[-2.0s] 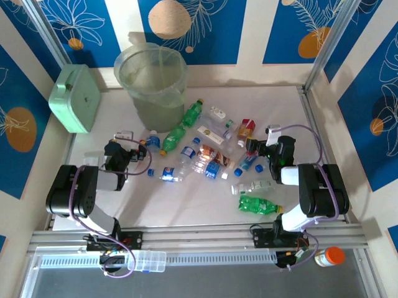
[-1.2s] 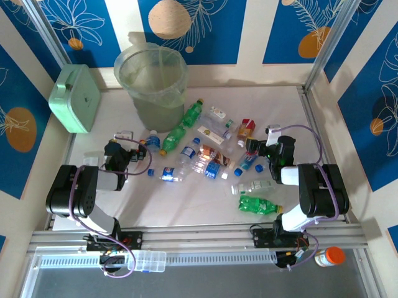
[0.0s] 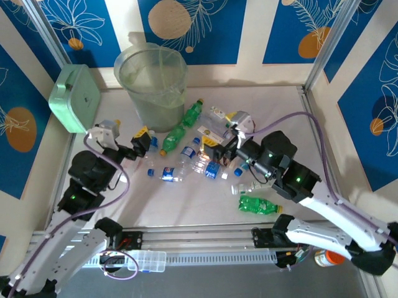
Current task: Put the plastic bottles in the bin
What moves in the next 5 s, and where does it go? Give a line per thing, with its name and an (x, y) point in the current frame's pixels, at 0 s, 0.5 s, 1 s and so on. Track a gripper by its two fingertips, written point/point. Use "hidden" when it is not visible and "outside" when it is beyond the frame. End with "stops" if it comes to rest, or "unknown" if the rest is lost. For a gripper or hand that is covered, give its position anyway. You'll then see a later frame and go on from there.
green bottle with yellow cap: (259, 206) (259, 206) (259, 205) (259, 204) (259, 202) (259, 199) (254, 186) (223, 169) (212, 175) (213, 169) (204, 140)
clear bottle with white cap and green neck band: (254, 187) (254, 187) (253, 186) (251, 184) (250, 182) stops
robot's left gripper: (121, 121)/(146, 126) (130, 152)/(149, 149) (138, 161)/(158, 155) (136, 160)/(156, 154) (138, 163)/(157, 157) (141, 163)/(160, 158) (154, 161)/(170, 160) (178, 145)/(186, 148) (205, 147)/(208, 154) (215, 148)/(215, 150) (206, 119)/(208, 122)
robot's right gripper: (205, 135)/(227, 116) (219, 156)/(241, 149) (254, 188)/(268, 203) (258, 196)/(268, 215) (253, 194)/(260, 210) (254, 195)/(259, 206) (246, 178)/(254, 185) (212, 174)/(219, 168) (205, 183)/(209, 174) (206, 177)/(210, 168) (212, 169)/(222, 154)

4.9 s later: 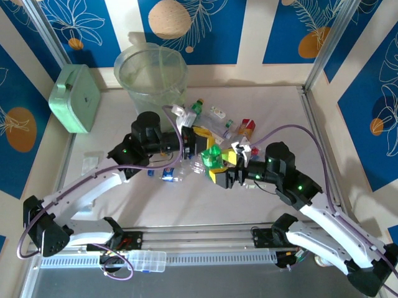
green bottle with yellow cap: (211, 155) (177, 84) (159, 66) (155, 76) hidden hidden hidden hidden hidden hidden hidden
clear bottle with white cap and green neck band: (248, 180) (248, 180) (248, 180) (248, 180) (248, 180) (248, 180) (248, 180) (248, 180) (248, 177) (247, 165) (237, 142)
robot's left gripper: (211, 135)/(213, 138) (165, 59)/(170, 59) (145, 41)/(150, 40) (155, 77)/(160, 76) (152, 79)/(165, 76) (150, 54)/(165, 51) (185, 115)/(199, 118) (186, 125)/(199, 128) (186, 124)/(200, 126) (188, 124)/(203, 127) (210, 134)/(221, 139)
robot's right gripper: (210, 171)/(220, 155) (220, 159)/(233, 148) (233, 139)/(250, 136) (243, 127)/(261, 129) (241, 127)/(258, 129) (242, 135)/(259, 138) (258, 167)/(268, 183) (257, 172)/(265, 189) (257, 172)/(263, 184) (258, 161)/(265, 172) (243, 123)/(250, 129)

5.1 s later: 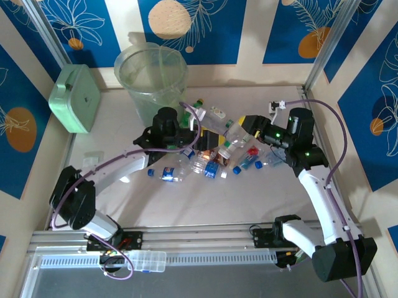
clear bottle with white cap and green neck band: (235, 137) (228, 134) (223, 139) (217, 131) (201, 111) (177, 75) (157, 54) (155, 74) hidden hidden hidden
robot's left gripper: (217, 135)/(224, 140) (226, 134)/(225, 137) (227, 133)/(224, 134) (227, 134)/(225, 136) (214, 122)/(219, 125) (165, 63)/(176, 61) (149, 50)/(161, 48) (150, 71)/(161, 69) (154, 80)/(166, 78) (153, 73)/(167, 69) (168, 74)/(184, 74)
robot's right gripper: (241, 120)/(247, 125) (233, 119)/(236, 120) (224, 125)/(226, 124) (230, 127)/(237, 125) (239, 129)/(249, 130) (239, 131)/(252, 135) (235, 138)/(246, 144) (233, 143)/(245, 152) (233, 142)/(246, 151) (234, 141)/(249, 149) (237, 142)/(252, 150)

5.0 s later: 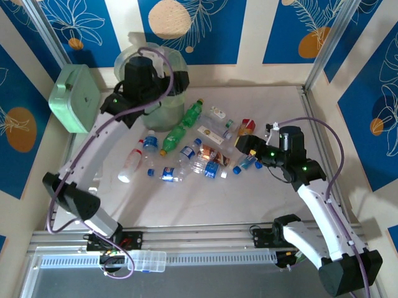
clear bottle with blue cap and blue label: (274, 158) (274, 158) (274, 158) (274, 156) (275, 152) (277, 149) (257, 140) (232, 130) (219, 131) (212, 132) (206, 124)
robot's left gripper: (169, 75)/(185, 75) (172, 122)/(188, 124) (166, 124)/(182, 126) (163, 121)/(180, 123) (170, 124)/(186, 127) (175, 125)/(191, 129) (193, 132)/(207, 138) (209, 133)/(214, 139) (218, 137)/(216, 142) (219, 139)/(217, 142) (212, 130)/(212, 133)
robot's right gripper: (237, 142)/(252, 150) (259, 151)/(272, 166) (274, 151)/(283, 172) (277, 150)/(285, 169) (278, 154)/(283, 166) (283, 146)/(289, 157) (256, 122)/(263, 129) (232, 120)/(235, 121) (217, 127)/(218, 126) (212, 131)/(215, 128) (231, 121)/(241, 119)

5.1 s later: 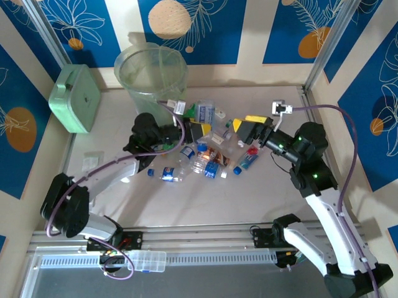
clear bottle with blue cap and blue label: (205, 123) (186, 68) (165, 53) (155, 64) hidden hidden hidden hidden hidden hidden hidden
robot's left gripper: (209, 124)/(210, 127) (187, 70)/(197, 71) (163, 55)/(175, 54) (151, 62)/(161, 60) (152, 78)/(165, 75) (150, 74)/(165, 70) (165, 68)/(183, 69) (172, 118)/(189, 122) (173, 125)/(189, 129) stops
robot's right gripper: (235, 119)/(247, 117) (235, 123)/(251, 125) (234, 125)/(249, 127) (232, 133)/(246, 137) (231, 135)/(245, 140) (233, 133)/(248, 138) (238, 134)/(252, 139) (242, 147)/(257, 156) (251, 146)/(266, 157) (244, 153)/(257, 163) (249, 155)/(257, 161)

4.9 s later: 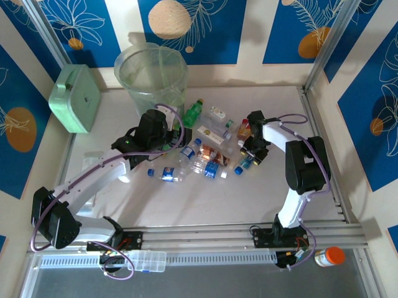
blue-capped bottle with red and blue label: (248, 159) (240, 155) (232, 151) (227, 155) (223, 158) (222, 159) (215, 143) (189, 97) (173, 77) (164, 75) (156, 74)
robot's left gripper: (174, 128)/(189, 131) (176, 128)/(192, 132) (197, 126)/(208, 132) (214, 128)/(215, 145) (225, 140)/(220, 157) (227, 143)/(223, 153) (222, 132)/(221, 141) (196, 91)/(203, 99) (144, 34)/(157, 36) (141, 48)/(151, 45) (157, 75)/(165, 72)
robot's right gripper: (247, 155)/(256, 161) (246, 145)/(255, 149) (226, 147)/(233, 143) (218, 158)/(221, 150) (217, 162)/(219, 153) (216, 164)/(218, 154) (218, 164)/(224, 147) (230, 153)/(242, 135) (235, 143)/(250, 130) (235, 138)/(251, 129) (234, 140)/(251, 132)

